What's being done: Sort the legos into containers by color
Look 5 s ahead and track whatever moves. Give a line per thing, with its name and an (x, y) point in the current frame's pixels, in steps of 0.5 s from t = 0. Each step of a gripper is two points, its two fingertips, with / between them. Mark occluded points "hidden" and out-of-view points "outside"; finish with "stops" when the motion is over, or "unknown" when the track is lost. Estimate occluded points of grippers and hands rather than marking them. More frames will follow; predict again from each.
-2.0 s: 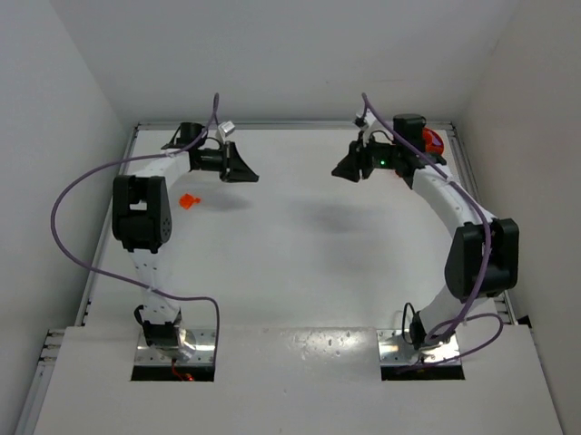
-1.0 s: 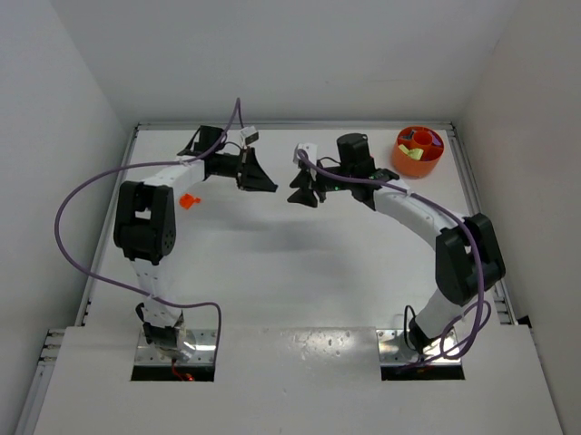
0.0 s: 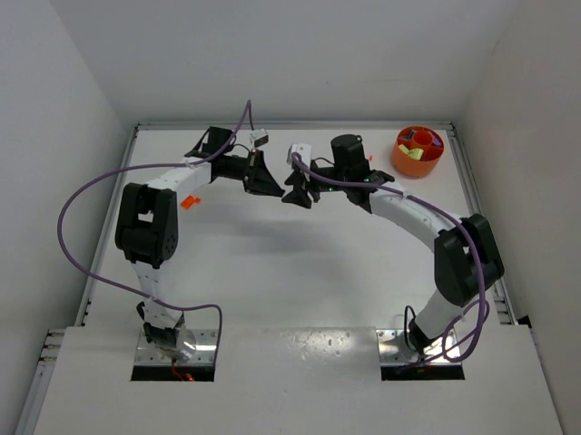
robot's left gripper: (282, 193)/(282, 192) (282, 193)/(282, 192) (282, 195)/(282, 190) (258, 180)/(262, 175) (242, 150)/(253, 150) (242, 153)/(253, 154) (242, 156)/(254, 156) stops
robot's right gripper: (282, 198)/(285, 184) (281, 196)/(283, 188) (281, 194)/(282, 190) (304, 186)/(306, 184) (388, 159)/(390, 158) (420, 147)/(423, 147) (428, 149)/(431, 149) (429, 148)/(432, 148) (428, 151)/(431, 151) (426, 155)/(433, 154) (427, 148)/(435, 148)

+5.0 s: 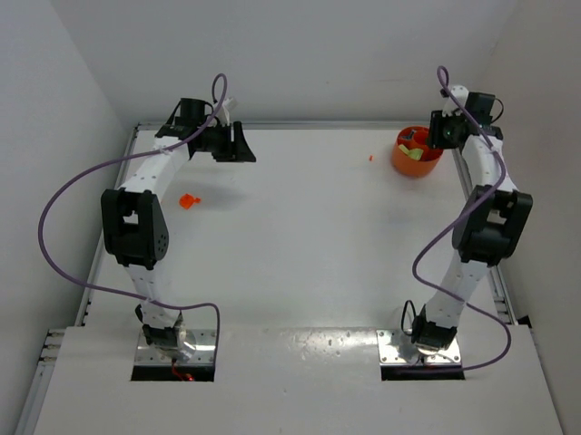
robot's left gripper: (244, 159)/(255, 159) (241, 160)/(252, 159) (227, 161)/(240, 158) (223, 162)/(236, 158) (224, 165)/(236, 161) (225, 166)/(237, 162) stops
robot's right gripper: (427, 141)/(435, 140) (369, 119)/(376, 118) (354, 147)/(365, 147) (364, 147)/(375, 149) (366, 155)/(376, 156) (369, 161)/(377, 162) (368, 162)/(376, 163) (368, 159)/(376, 160) (371, 158)/(377, 159) (374, 158)/(375, 158) (370, 162)/(370, 162)

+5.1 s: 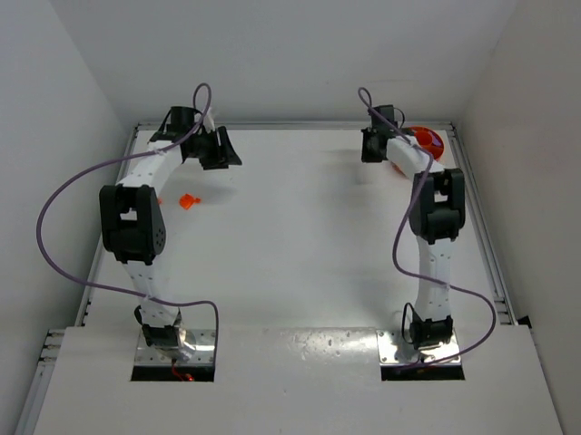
robot's left gripper: (229, 165)/(241, 162) (239, 140)/(251, 141) (226, 137)/(241, 140) (222, 149)/(238, 151) (218, 151)/(236, 153) (218, 155)/(236, 157) (218, 159)/(236, 161) (219, 159)/(237, 161) (208, 160)/(227, 161) (167, 196)/(182, 199) (149, 195)/(166, 196)
robot's right gripper: (367, 159)/(367, 159) (400, 124)/(400, 124) (423, 134)/(423, 134) (431, 136)/(431, 136) (428, 139)/(430, 139) (426, 134)/(432, 134) (427, 134)/(430, 134) (425, 134)/(428, 134) (414, 132)/(431, 132) (405, 108)/(425, 105) (389, 126)/(407, 122)

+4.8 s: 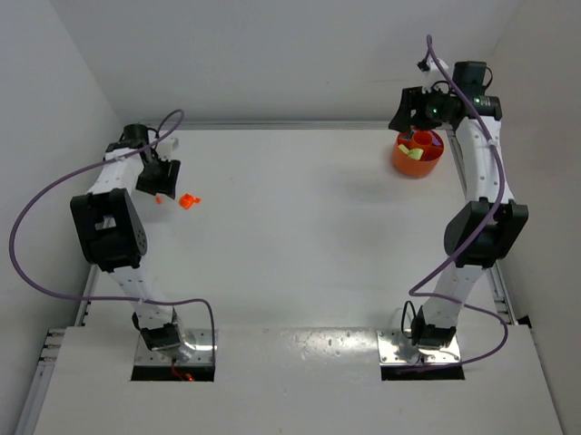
small oblong orange lego: (158, 200) (158, 200) (158, 200) (159, 200) (163, 201) (169, 202) (218, 186) (250, 181) (258, 184) (264, 184) (268, 185)
large orange lego: (187, 201) (187, 201) (187, 201) (187, 201) (187, 201) (187, 201) (198, 200) (203, 199) stops
small square orange lego: (197, 200) (197, 200) (197, 200) (197, 200) (197, 200) (197, 200) (210, 200) (217, 200) stops
robot's left gripper: (156, 194)/(173, 197) (158, 202)/(170, 200) (154, 196)/(165, 193) (155, 200)/(166, 198) (155, 203)/(164, 200) (159, 201)/(161, 201) (221, 183)/(222, 182) (249, 181)/(249, 180) (263, 185)/(263, 184) stops
robot's right gripper: (392, 125)/(410, 122) (385, 127)/(403, 123) (383, 127)/(401, 123) (380, 129)/(398, 125) (379, 131)/(397, 126) (377, 131)/(395, 126) (332, 178)/(341, 173) (280, 171)/(286, 157) (270, 196)/(271, 175) (269, 195)/(269, 178) (264, 190)/(265, 179)

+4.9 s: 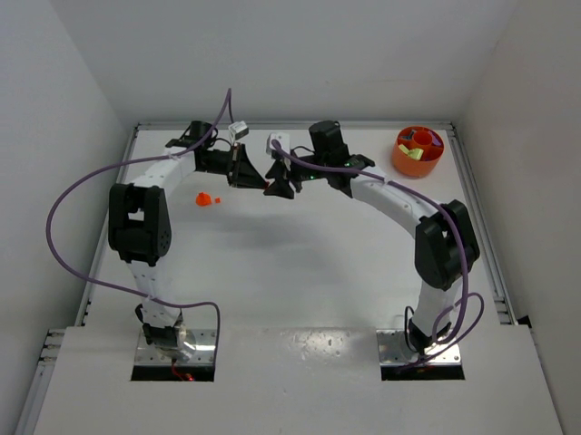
robot's left gripper: (267, 186)/(267, 185) (267, 185)/(267, 185) (255, 180)/(257, 175) (238, 162)/(245, 161) (230, 150)/(244, 147) (229, 148)/(245, 142) (222, 169)/(232, 156) (211, 161)/(232, 154) (195, 147)/(223, 146) (192, 163)/(211, 170) (210, 189)/(215, 195)
robot's right gripper: (264, 191)/(266, 178) (265, 186)/(265, 181) (287, 191)/(288, 187) (375, 143)/(379, 141) (410, 131)/(415, 131) (426, 134)/(431, 135) (428, 131)/(432, 132) (427, 129)/(434, 130) (419, 129)/(431, 130) (392, 128)/(404, 124) (376, 151)/(385, 146)

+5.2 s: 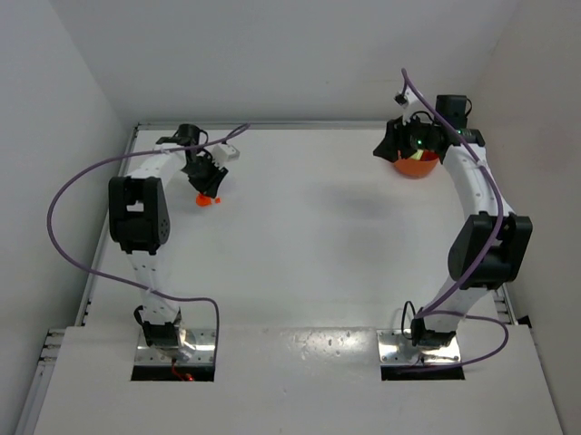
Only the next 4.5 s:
small square orange lego: (217, 200) hidden hidden hidden hidden (256, 175) (263, 175) (280, 197) (293, 211) (298, 213)
robot's left gripper: (210, 191)/(216, 196) (212, 194)/(217, 203) (216, 196)/(221, 205) (215, 195)/(218, 202) (218, 199)/(219, 202) (253, 179)/(254, 180) (263, 175)/(263, 174) (279, 195)/(278, 194) (290, 211)/(289, 211) (297, 214)/(296, 213)
robot's right gripper: (375, 152)/(384, 146) (376, 152)/(386, 146) (377, 152)/(387, 146) (378, 152)/(388, 146) (378, 152)/(387, 146) (355, 166)/(362, 161) (312, 171)/(314, 165) (301, 197)/(301, 189) (311, 217)/(308, 205) (310, 223)/(306, 210)

